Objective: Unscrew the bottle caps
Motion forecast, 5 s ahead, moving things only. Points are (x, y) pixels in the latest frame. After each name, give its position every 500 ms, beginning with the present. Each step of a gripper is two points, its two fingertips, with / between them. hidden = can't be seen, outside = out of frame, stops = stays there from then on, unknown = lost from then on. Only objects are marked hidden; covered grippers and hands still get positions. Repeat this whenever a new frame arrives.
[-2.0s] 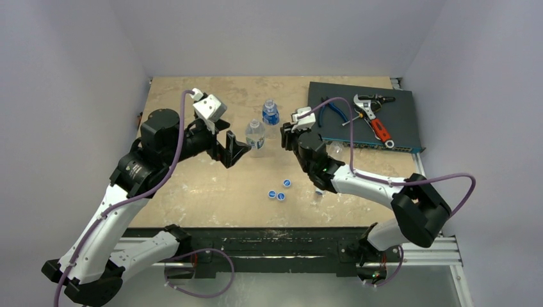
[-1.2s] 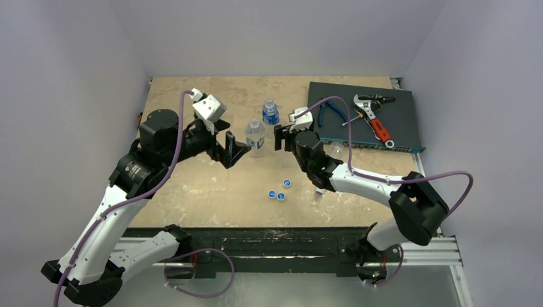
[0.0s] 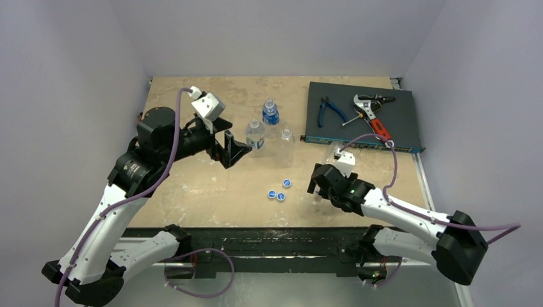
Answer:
clear plastic bottle with blue cap: (328, 165) (328, 164) (323, 128) (310, 91) (258, 99) (229, 109) (222, 124) (216, 134) (222, 130) (231, 132) (236, 133)
robot's left gripper: (232, 125)/(252, 147) (235, 126)/(253, 148) (241, 128)/(254, 156) (228, 103)/(241, 143) (229, 122)/(231, 143) (230, 117)/(229, 128) (232, 118)/(228, 128) (225, 127)/(224, 136) (221, 124)/(229, 138) (235, 122)/(245, 133) (240, 125)/(249, 136)
robot's right gripper: (312, 184)/(337, 190) (315, 187)/(324, 191) (319, 177)/(326, 180) (304, 126)/(311, 126) (264, 132)/(270, 129) (247, 149)/(253, 145) (245, 161)/(251, 157) (239, 161)/(256, 151) (257, 102)/(285, 94) (231, 97)/(257, 90) (232, 89)/(244, 85)

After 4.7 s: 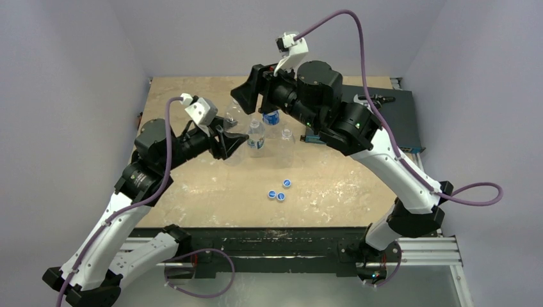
clear plastic bottle with blue cap: (235, 132) (236, 134) (239, 136) (247, 153) (246, 152) (234, 123) (224, 119) (226, 120) (241, 138) (243, 158) (242, 135)
robot's left gripper: (238, 123)/(248, 134) (240, 126)/(249, 136) (243, 128)/(251, 139) (256, 145)/(256, 160) (255, 145)/(255, 161) (237, 117)/(246, 130) (229, 113)/(240, 124) (228, 113)/(239, 124) (247, 128)/(252, 142) (254, 153)/(251, 170) (246, 126)/(251, 141)
robot's right gripper: (233, 90)/(252, 84) (229, 92)/(242, 88) (232, 94)/(239, 91) (242, 114)/(244, 105) (239, 116)/(241, 102) (235, 83)/(261, 72) (220, 84)/(240, 79) (226, 82)/(235, 79) (237, 93)/(242, 87) (242, 130)/(239, 119) (244, 109)/(258, 82)

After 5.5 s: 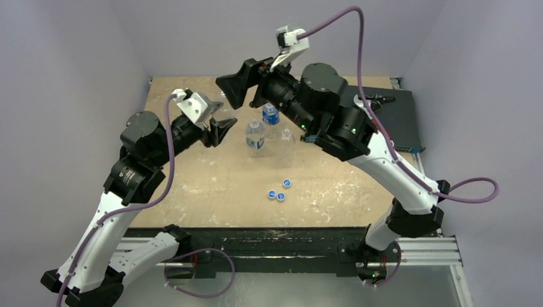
clear plastic bottle with blue cap: (220, 113) (221, 113) (221, 113) (241, 135) (243, 154) (240, 128) (226, 112) stops
robot's left gripper: (224, 105)/(236, 117) (223, 105)/(235, 117) (224, 107)/(236, 119) (245, 126)/(250, 142) (253, 150)/(251, 168) (248, 129)/(252, 146) (228, 105)/(239, 118) stops
robot's right gripper: (218, 78)/(244, 68) (220, 79)/(236, 74) (223, 78)/(232, 76) (237, 98)/(242, 92) (241, 130)/(239, 119) (241, 109)/(252, 82) (229, 70)/(258, 60) (226, 72)/(243, 69) (229, 72)/(237, 70) stops

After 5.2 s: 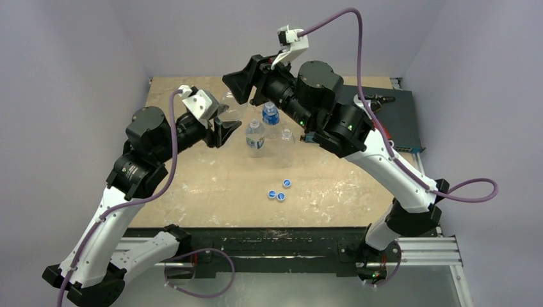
clear plastic bottle with blue cap: (227, 113) (227, 114) (242, 132) (240, 129) (234, 119) (225, 112) (224, 110) (225, 110) (232, 120) (240, 141) (238, 138)
robot's left gripper: (230, 108)/(240, 120) (230, 109)/(241, 121) (247, 125)/(252, 140) (254, 146)/(252, 164) (240, 118)/(247, 134) (227, 105)/(238, 118) (226, 104)/(238, 117) (226, 105)/(238, 118) (232, 111)/(242, 125) (249, 136)/(250, 153) (249, 136)/(250, 154)
robot's right gripper: (224, 76)/(241, 72) (228, 78)/(237, 75) (240, 97)/(245, 89) (246, 128)/(244, 116) (250, 92)/(268, 69) (225, 81)/(243, 75) (222, 82)/(241, 74) (228, 78)/(238, 75) (229, 84)/(237, 79) (237, 117)/(236, 105) (238, 116)/(242, 86)

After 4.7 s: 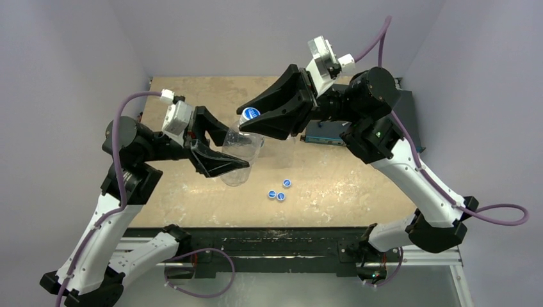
clear plastic bottle with blue cap: (242, 151) (235, 130) (228, 115) (226, 113) (234, 131) (240, 147) (235, 126) (222, 110) stops
robot's left gripper: (251, 142)/(249, 161) (244, 124)/(249, 142) (231, 107)/(242, 122) (230, 107)/(240, 121) (245, 126)/(249, 142) (249, 142)/(248, 161) (241, 118)/(247, 135) (224, 101)/(236, 114) stops
robot's right gripper: (240, 126)/(237, 113) (233, 107)/(250, 77) (218, 83)/(243, 72) (226, 78)/(237, 74) (234, 98)/(238, 88) (233, 125)/(232, 107) (235, 95)/(254, 69) (217, 65)/(242, 54) (221, 67)/(235, 62) (220, 70)/(235, 65) (222, 70)/(231, 66)

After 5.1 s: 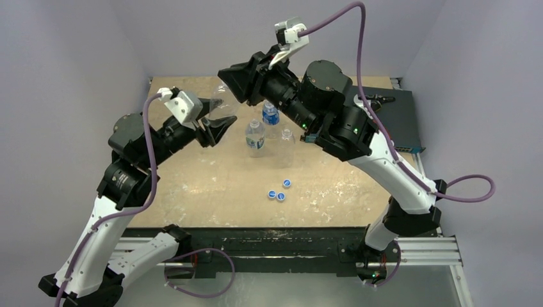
clear plastic bottle with blue cap: (221, 108) (232, 126) (238, 135) (225, 107) (221, 106) (224, 110) (237, 135) (243, 144) (237, 128) (231, 115) (230, 113)
robot's left gripper: (225, 102)/(236, 116) (245, 129)/(249, 146) (246, 127)/(250, 145) (227, 101)/(238, 115) (225, 101)/(237, 114) (225, 102)/(237, 115) (250, 131)/(252, 149) (252, 143)/(251, 161) (244, 122)/(250, 139) (234, 107)/(243, 123) (232, 108)/(242, 123)
robot's right gripper: (220, 71)/(229, 67) (236, 106)/(238, 96) (231, 107)/(244, 76) (229, 65)/(257, 51) (220, 71)/(234, 65) (222, 70)/(232, 66) (240, 106)/(241, 94) (245, 123)/(241, 101) (248, 93)/(261, 63) (213, 82)/(239, 65) (222, 80)/(239, 70)

